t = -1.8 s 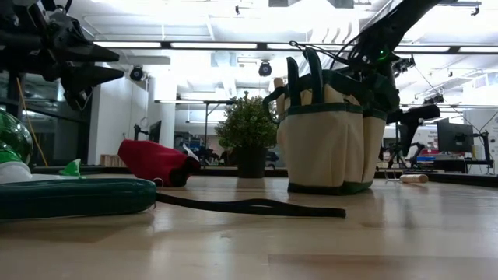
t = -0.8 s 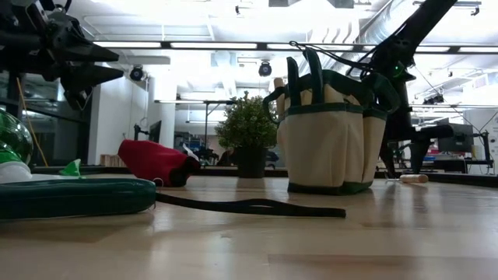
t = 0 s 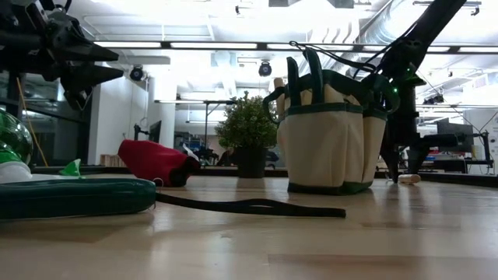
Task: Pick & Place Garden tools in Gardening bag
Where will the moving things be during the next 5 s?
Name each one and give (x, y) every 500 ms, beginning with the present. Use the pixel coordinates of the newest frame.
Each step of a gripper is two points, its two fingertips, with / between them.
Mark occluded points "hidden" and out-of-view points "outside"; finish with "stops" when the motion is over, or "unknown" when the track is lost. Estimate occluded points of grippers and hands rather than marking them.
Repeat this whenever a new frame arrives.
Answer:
wooden-handled hand rake: (398, 177) (398, 166) (389, 101) (384, 62) hidden hidden hidden hidden hidden hidden (265, 2)
robot's left gripper: (123, 73)/(118, 59) (122, 40)/(115, 25) (135, 8)/outside outside outside outside outside outside outside outside outside
robot's right gripper: (403, 186)/(416, 185) (398, 167)/(403, 167) (376, 116)/(381, 119) (349, 49)/(351, 54) (325, 15)/(326, 20) outside outside outside outside outside outside

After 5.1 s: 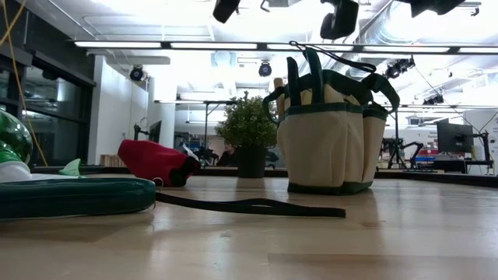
wooden-handled hand rake: (265, 2) (258, 2) (251, 2) (246, 2) (253, 2) (257, 3) (259, 4) (261, 6) (264, 9) (265, 13) (264, 14)
robot's left gripper: outside outside outside outside outside (273, 2)/(277, 3) (262, 15)/(266, 17) (261, 16)/(264, 19) (255, 23)/(257, 27) stops
robot's right gripper: outside outside outside outside outside outside outside outside outside/(287, 0) outside/(296, 8) outside/(297, 7)

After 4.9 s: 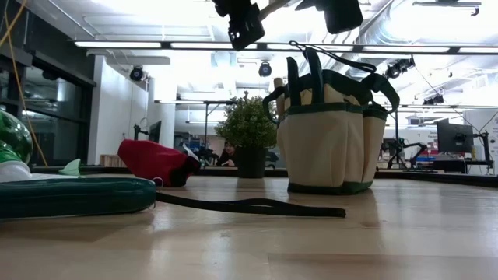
wooden-handled hand rake: (265, 13) (263, 15) (263, 13) (263, 13) (264, 16) (265, 17) (267, 18) (272, 19) (292, 12) (306, 8) (313, 8)
robot's left gripper: (256, 25)/(258, 29) (255, 27)/(256, 31) (255, 25)/(257, 32) (252, 25)/(255, 33) (251, 24)/(253, 33) (252, 25)/(254, 33) (255, 22)/(259, 35) (244, 14)/(254, 35) outside/(234, 2) (182, 9)/(189, 10) (152, 23)/(152, 22)
robot's right gripper: outside/(297, 8) outside/(293, 2) outside/(287, 0) outside outside outside outside outside outside outside outside

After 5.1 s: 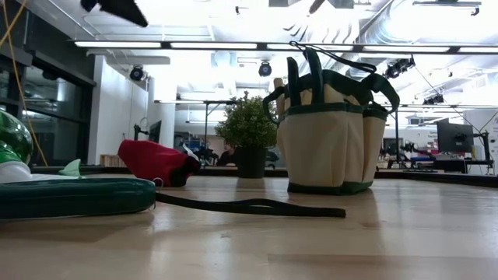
wooden-handled hand rake: (314, 8) (324, 6) (357, 8) (400, 26) (390, 60) (377, 74) (370, 81) (364, 88) (361, 92) (370, 89) (381, 88)
robot's left gripper: (147, 26)/(148, 26) (145, 36)/(145, 35) (135, 34)/(135, 34) (129, 43)/(129, 43) (129, 46)/(129, 46) (129, 47)/(129, 47) (129, 47)/(129, 47) (128, 50)/(128, 50) (128, 50)/(128, 50) (128, 53)/(128, 53) (127, 55)/(127, 55)
robot's right gripper: outside outside outside outside (378, 17)/(377, 22) (364, 20)/(363, 25) (355, 33)/(355, 37) (349, 43)/(350, 47) (346, 53)/(346, 56) (361, 50)/(361, 54) (369, 40)/(368, 43)

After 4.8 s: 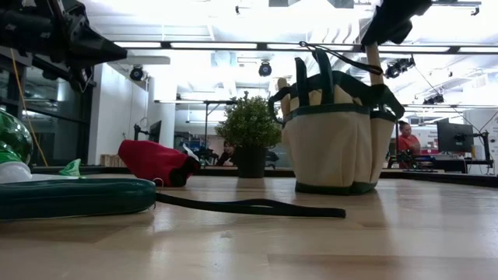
wooden-handled hand rake: (377, 89) (386, 86) (394, 84) (399, 83) (420, 83) (410, 87) (402, 91) (400, 94) (410, 106) (416, 114) (416, 114)
canvas gardening bag with green trim: (338, 134) (344, 134) (349, 135) (353, 135) (369, 135) (365, 135) stops
robot's right gripper: (365, 46)/(364, 50) (379, 40)/(377, 43) (385, 40)/(381, 43) (397, 37)/(390, 39) (424, 31)/(414, 33) (410, 40)/(403, 42) (384, 43)/(382, 46) (382, 43)/(381, 48) (384, 38)/(382, 47) (416, 33)/(416, 36) (428, 56)/(428, 56)

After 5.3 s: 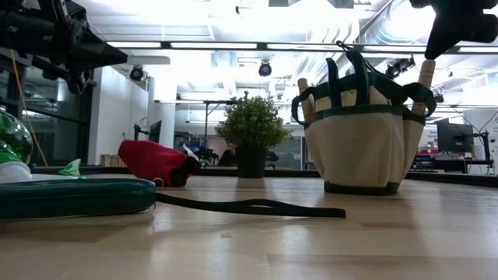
robot's left gripper: (128, 58)/(128, 58) (128, 58)/(128, 58) (128, 58)/(128, 58) (128, 58)/(128, 58) (128, 58)/(128, 58) (129, 50)/(129, 50) (160, 63)/(160, 63) (230, 64)/(231, 57) (288, 54)/(292, 50) (318, 70)/(320, 76) (315, 84)/(311, 93)
robot's right gripper: (429, 59)/(429, 59) (421, 65)/(421, 65) (403, 61)/(403, 61) (393, 48)/(393, 48) (392, 43)/(392, 43) (397, 44)/(397, 44) (394, 43)/(394, 43) (398, 43)/(398, 43) (400, 43)/(400, 43) stops

